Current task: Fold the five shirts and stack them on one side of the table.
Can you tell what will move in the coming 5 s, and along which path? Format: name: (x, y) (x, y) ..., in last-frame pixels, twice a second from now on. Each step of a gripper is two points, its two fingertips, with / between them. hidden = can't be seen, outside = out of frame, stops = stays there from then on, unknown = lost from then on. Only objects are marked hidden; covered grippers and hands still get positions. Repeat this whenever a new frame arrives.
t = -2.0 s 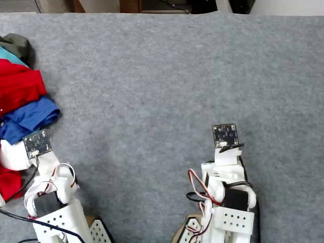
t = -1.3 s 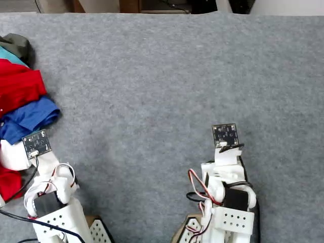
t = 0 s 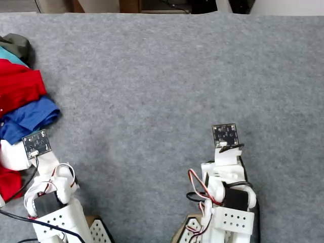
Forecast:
left gripper: (53, 161)/(57, 159) (53, 161)/(57, 159) (53, 161)/(57, 159) (49, 158)/(53, 156) (37, 147)/(41, 145) (18, 131)/(23, 129) outside outside (0, 116)/(6, 118) (0, 114)/(3, 110) outside

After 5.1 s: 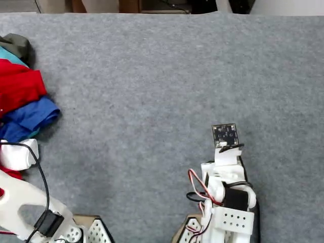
blue T-shirt: (26, 118) (26, 118) (26, 118) (26, 118) (26, 118) (39, 103) (52, 88) (75, 99) (106, 128) (112, 134) (110, 135)
red shirt: (13, 104) (13, 104) (13, 104) (13, 104) (13, 104) (24, 118) (34, 133) (37, 151) (34, 171) (34, 175) (31, 169)
left gripper: outside outside outside (0, 66)/(2, 53) outside outside (57, 50)/(62, 48) (55, 52)/(76, 54) (53, 55)/(99, 64) (1, 137)/(33, 137) (5, 175)/(37, 175)

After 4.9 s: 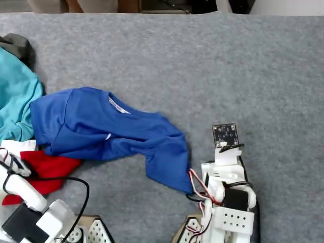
blue T-shirt: (112, 134) (100, 140) (84, 143) (84, 143) (84, 143) (84, 143) (84, 143) (96, 142) (158, 137) (194, 140) (198, 142)
red shirt: (36, 175) (9, 145) (2, 142) (1, 149) (1, 149) (1, 149) (1, 149) (1, 148) (1, 145) stops
left gripper: (5, 175)/(37, 175) outside outside outside outside outside outside outside (0, 161)/(18, 153) (36, 141)/(68, 137) (82, 148)/(111, 143)
right gripper: (219, 158)/(224, 158) (219, 158)/(224, 158) (219, 158)/(224, 158) (200, 130)/(210, 129) (168, 133)/(185, 128) (154, 131)/(168, 126) (141, 130)/(150, 127) (145, 127)/(151, 125) (222, 117)/(228, 117) (271, 132)/(276, 135) (254, 127)/(266, 131)

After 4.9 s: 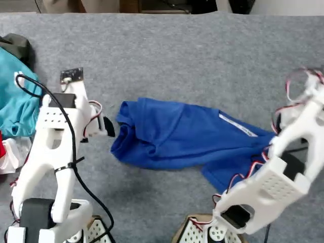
blue T-shirt: (198, 142) (198, 142) (202, 137) (205, 133) (207, 130) (209, 127) (183, 126) (157, 130) (149, 134) stops
left gripper: (84, 142)/(113, 137) (73, 171)/(103, 167) (68, 174)/(97, 166) (75, 165)/(100, 157) (101, 139)/(118, 133) (127, 113)/(135, 110) (95, 120)/(100, 118) (61, 150)/(68, 145) (43, 130)/(59, 121) (63, 93)/(82, 79) (80, 81)/(95, 67)
right gripper: (276, 133)/(287, 139) (167, 103)/(185, 99) (177, 96)/(187, 94) (188, 91)/(193, 90) (199, 90)/(204, 89) (209, 89)/(214, 88) (215, 90)/(220, 89) stops

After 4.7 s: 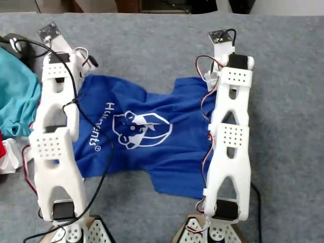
blue T-shirt: (149, 134) (149, 132) (149, 131) (149, 130) (151, 133) (153, 137) (153, 138) (154, 137) (158, 107) (170, 115) (181, 142)
left gripper: (80, 84)/(98, 67) (80, 79)/(93, 66) (79, 73)/(89, 66) (79, 68)/(84, 66) (81, 89)/(86, 87) (84, 110)/(89, 109) (84, 114)/(89, 113) (84, 114)/(89, 113) (67, 73)/(73, 70) (11, 60)/(18, 59) (0, 101)/(3, 100)
right gripper: (217, 90)/(222, 89) (217, 88)/(222, 87) (217, 87)/(222, 86) (218, 85)/(223, 84) (216, 87)/(221, 86) (215, 89)/(220, 88) (216, 89)/(221, 88) (219, 81)/(224, 80) (246, 21)/(252, 20) (305, 50)/(319, 50) (323, 98)/(323, 101)

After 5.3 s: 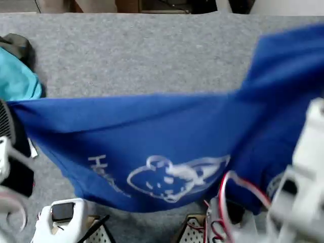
blue T-shirt: (180, 138) (149, 124) (149, 123) (151, 101) (151, 92) (155, 106) (158, 115) (158, 123) (158, 129) (158, 131) (158, 133)
left gripper: (0, 101)/(4, 101) (37, 63)/(43, 60) (64, 63)/(69, 61) (64, 36)/(69, 34) (65, 23)/(70, 22) (73, 58)/(78, 56) (74, 80)/(79, 78) (75, 103)/(81, 101) (76, 128)/(82, 126) (74, 141)/(80, 140) (70, 147)/(76, 145)
right gripper: (323, 51)/(323, 54) (215, 31)/(222, 30) (201, 22)/(208, 20) (200, 4)/(206, 3) (199, 0)/(205, 0) (206, 29)/(211, 28) (214, 47)/(219, 45) (218, 70)/(223, 68) (218, 119)/(223, 117) (222, 159)/(227, 157) (223, 169)/(228, 167)

